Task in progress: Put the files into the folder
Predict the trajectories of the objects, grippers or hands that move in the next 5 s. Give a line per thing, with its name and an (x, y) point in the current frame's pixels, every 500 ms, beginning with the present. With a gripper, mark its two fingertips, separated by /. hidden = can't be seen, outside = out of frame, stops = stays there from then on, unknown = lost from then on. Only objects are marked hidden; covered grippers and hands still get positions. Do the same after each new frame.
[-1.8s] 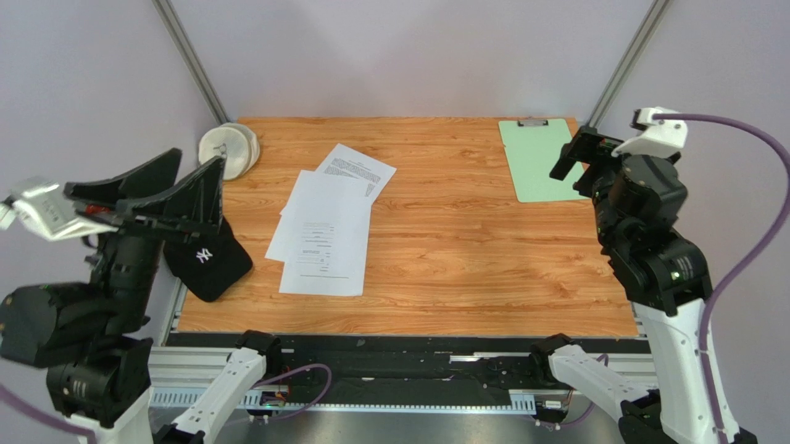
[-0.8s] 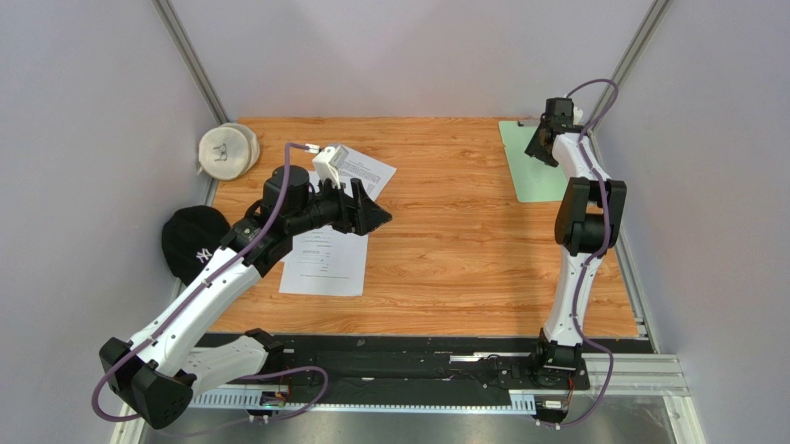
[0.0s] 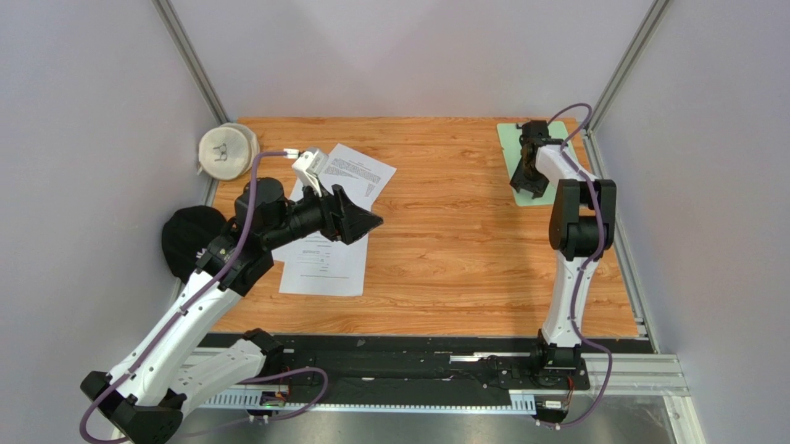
green clipboard folder: (542, 163) (539, 168) (537, 173) (537, 173) (531, 180) (528, 183) (528, 183) (527, 183) (500, 185) (483, 182) (481, 181)
robot's left gripper: (363, 209)/(382, 218) (367, 212)/(385, 220) (372, 216)/(390, 225) (376, 219)/(393, 227) (375, 219)/(392, 228) (382, 220)/(398, 227) (384, 221)/(401, 229) (388, 223)/(405, 231) stops
robot's right gripper: (521, 194)/(534, 199) (510, 197)/(528, 203) (548, 168)/(565, 175) (539, 181)/(552, 184) (498, 210)/(515, 211) (553, 156)/(576, 168) (546, 165)/(570, 179) (546, 161)/(570, 177) (507, 192)/(533, 204) (505, 156)/(536, 159) (504, 145)/(533, 150)

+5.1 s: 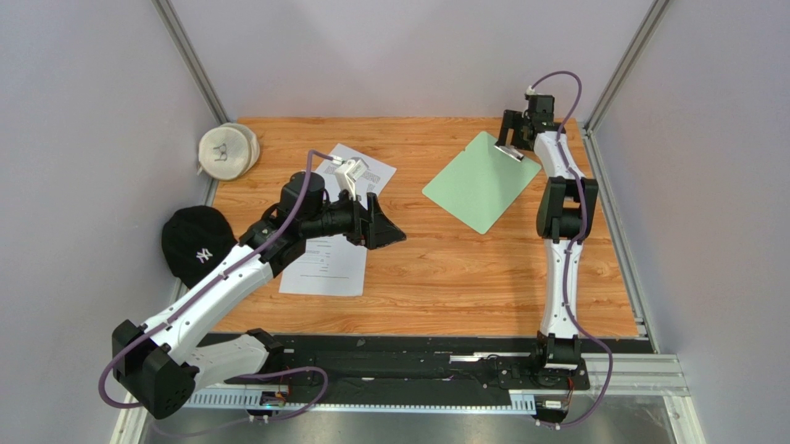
green clipboard folder: (481, 181) (471, 171) (477, 175) (465, 225) (463, 247) stops
robot's left gripper: (388, 227)/(405, 235) (388, 227)/(405, 235) (386, 228)/(403, 237) (384, 234)/(399, 243) (378, 238)/(402, 237) (315, 243)/(339, 228) (310, 259)/(332, 241) (315, 276)/(335, 256) (318, 279)/(335, 258) (326, 279)/(342, 258) (326, 279)/(342, 258)
robot's right gripper: (503, 144)/(531, 149) (507, 153)/(521, 155) (517, 189)/(520, 189) (514, 234)/(515, 234) (510, 251)/(511, 251) (425, 217)/(442, 218) (357, 275)/(369, 277) (350, 280)/(369, 280) (344, 286)/(364, 285) (339, 281)/(358, 280) (348, 262)/(368, 262)

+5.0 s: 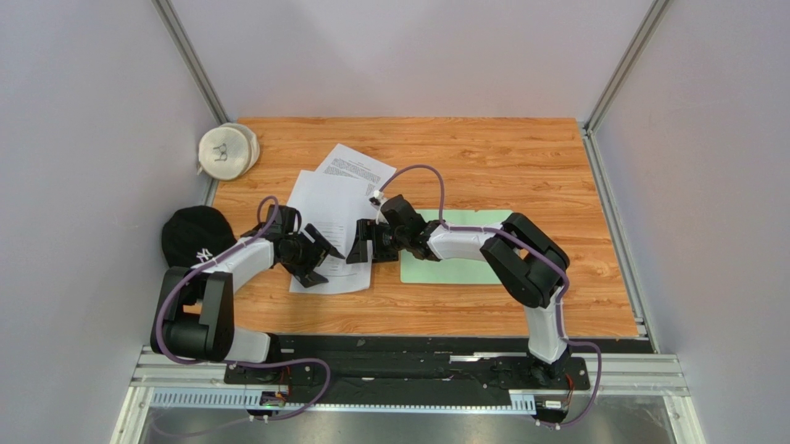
white printed paper sheet: (332, 241) (332, 241) (370, 261) (420, 253) (434, 247) (438, 244) (438, 244) (438, 244) (444, 244) stops
robot's left gripper: (326, 279)/(342, 258) (320, 267)/(340, 247) (309, 214)/(334, 204) (326, 235)/(346, 225) (353, 242)/(372, 232) (382, 228)/(405, 222) (367, 237)/(391, 236) (376, 241)/(398, 239) (387, 243)/(408, 241) (388, 244)/(409, 242) (383, 238)/(407, 235)
robot's right gripper: (348, 262)/(368, 261) (356, 265)/(358, 265) (413, 263)/(414, 263) (461, 235)/(461, 234) (467, 217)/(475, 200) (478, 191)/(510, 177) (486, 229)/(517, 233) (492, 221)/(522, 228) (496, 225)/(518, 230) (502, 234)/(510, 236) (502, 236)/(513, 238)

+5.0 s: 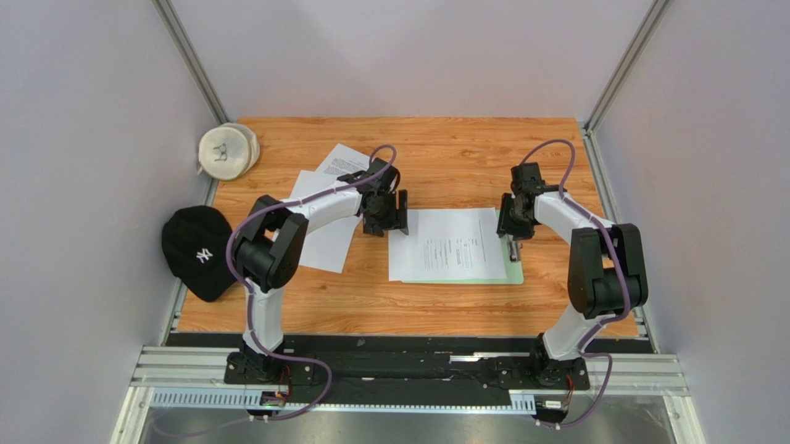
robot's left gripper: (382, 234)/(406, 231) (387, 223)/(408, 220) (393, 225)/(414, 223) (391, 225)/(413, 224) (434, 239)/(455, 242) (445, 237)/(466, 238) (454, 237)/(473, 238) stops
robot's right gripper: (502, 236)/(514, 238) (501, 235)/(514, 237) (501, 235)/(513, 237) (506, 239)/(513, 240) (506, 239)/(513, 241) (496, 201)/(505, 203) (492, 209)/(499, 210) (496, 211)/(496, 211) (500, 206)/(500, 206) (503, 206)/(503, 206) (498, 210)/(504, 212)

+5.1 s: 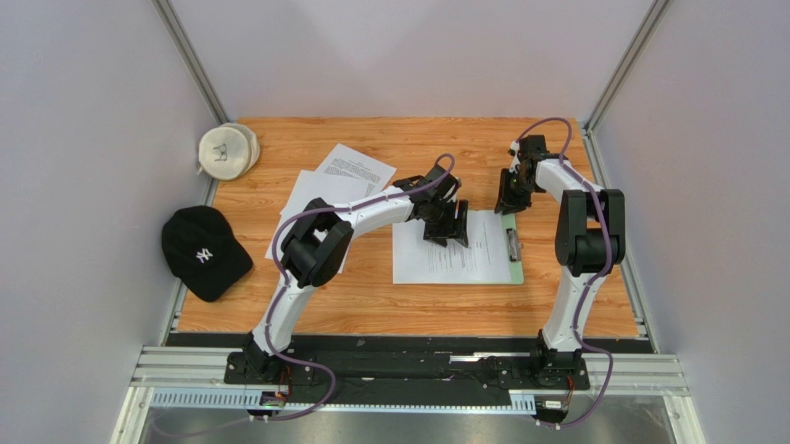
green clipboard folder: (462, 247) (463, 247) (463, 247) (463, 247) (463, 247) (463, 247) (461, 247) (446, 251) (433, 251) stops
white printed paper sheet: (451, 247) (452, 247) (452, 247) (452, 247) (452, 247) (453, 247) (451, 247) (436, 251) (422, 251) stops
robot's right gripper: (497, 212)/(503, 213) (497, 212)/(497, 212) (502, 210)/(502, 210) (499, 210)/(507, 212) (511, 217)/(520, 219) (509, 240)/(514, 241) (508, 244)/(511, 245) (493, 248)/(493, 248) (481, 250)/(481, 250) (482, 245)/(482, 245) (483, 241)/(483, 241)

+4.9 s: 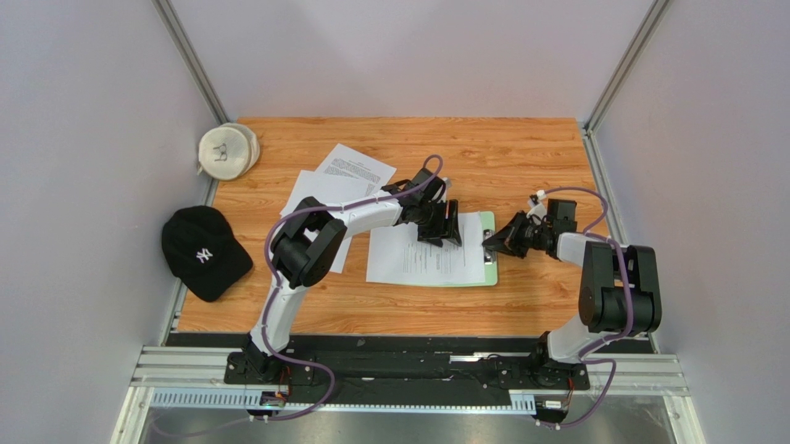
robot's left gripper: (442, 245)/(461, 244) (443, 245)/(461, 244) (443, 245)/(461, 244) (443, 245)/(461, 243) (445, 245)/(463, 243) (448, 246)/(466, 245) (447, 245)/(465, 244) (447, 246)/(465, 245) (451, 245)/(470, 244) (456, 244)/(476, 244) (410, 218)/(432, 218)

